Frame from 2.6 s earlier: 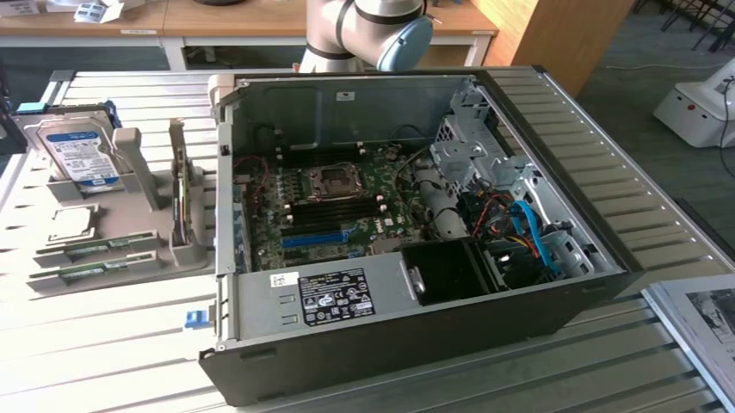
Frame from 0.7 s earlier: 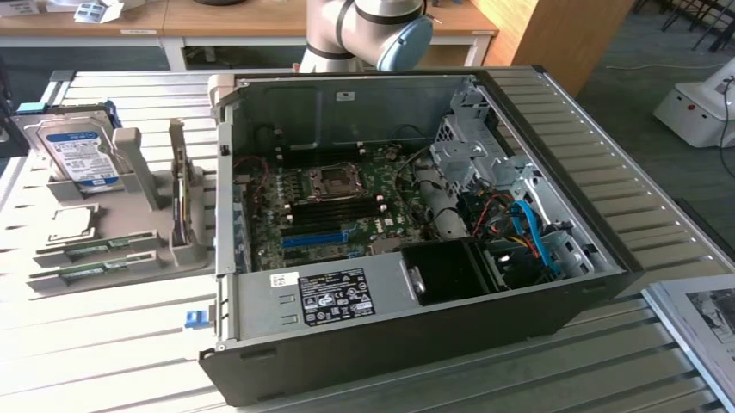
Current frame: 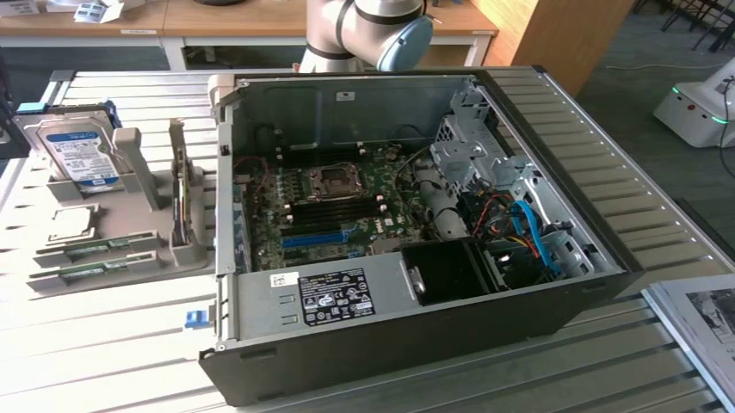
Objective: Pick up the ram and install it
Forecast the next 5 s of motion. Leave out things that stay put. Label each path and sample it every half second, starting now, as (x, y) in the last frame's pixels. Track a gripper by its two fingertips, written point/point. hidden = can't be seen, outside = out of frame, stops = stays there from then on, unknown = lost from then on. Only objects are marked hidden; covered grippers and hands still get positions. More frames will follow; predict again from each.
black robot gripper: (15, 157)/(17, 153) (16, 159)/(18, 154) (16, 160)/(19, 155) (17, 161)/(20, 156) (18, 163)/(20, 158) (20, 164)/(22, 159) (21, 166)/(23, 161) (23, 168)/(25, 163) (24, 170)/(26, 166) (26, 172)/(28, 168) (28, 175)/(30, 170)

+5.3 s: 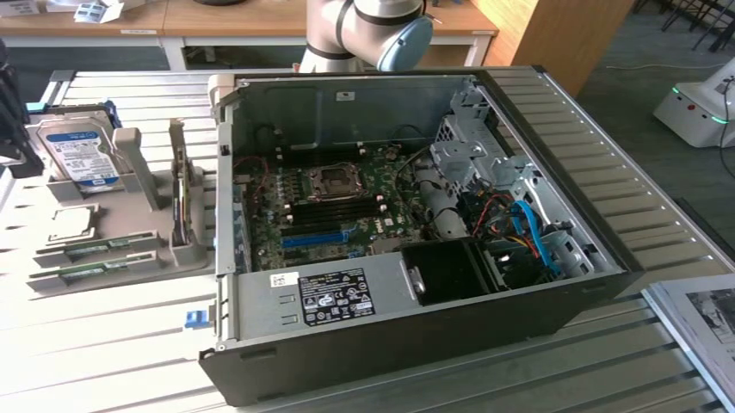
black robot gripper: (29, 177)/(31, 172) (30, 179)/(33, 175) (32, 181)/(34, 177) (33, 184)/(36, 179) (35, 185)/(37, 181) (36, 187)/(39, 182) (39, 189)/(41, 184) (41, 191)/(43, 187) (42, 194)/(45, 189) stops

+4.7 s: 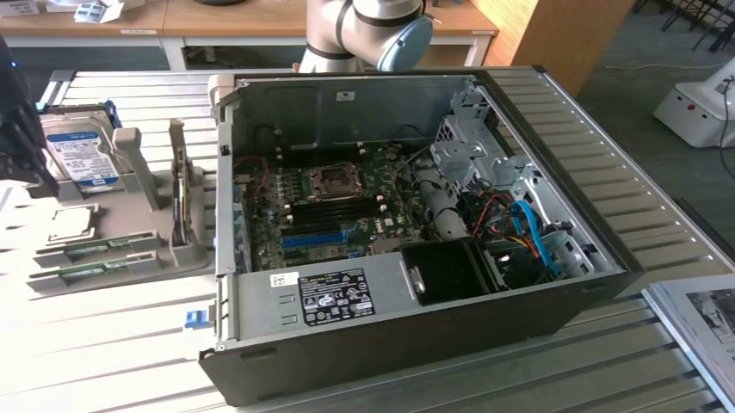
black robot gripper: (45, 197)/(47, 193) (46, 199)/(49, 194) (47, 200)/(50, 196) (49, 202)/(51, 198) (50, 204)/(53, 199) (51, 204)/(53, 200) (51, 204)/(53, 200) (52, 205)/(54, 201) (53, 207)/(55, 203) stops

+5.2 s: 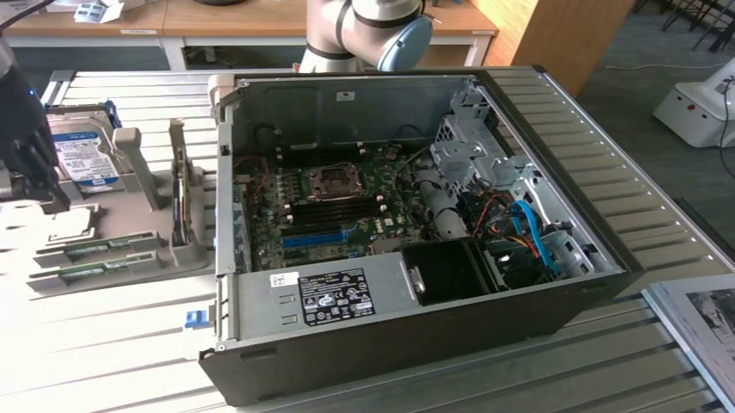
black robot gripper: (57, 212)/(60, 208) (59, 214)/(61, 210) (60, 216)/(62, 211) (61, 218)/(63, 213) (61, 220)/(64, 212) (60, 222)/(65, 211) (60, 224)/(65, 210) (58, 228)/(64, 212) (57, 232)/(63, 216) (55, 237)/(61, 220) (54, 239)/(60, 222)

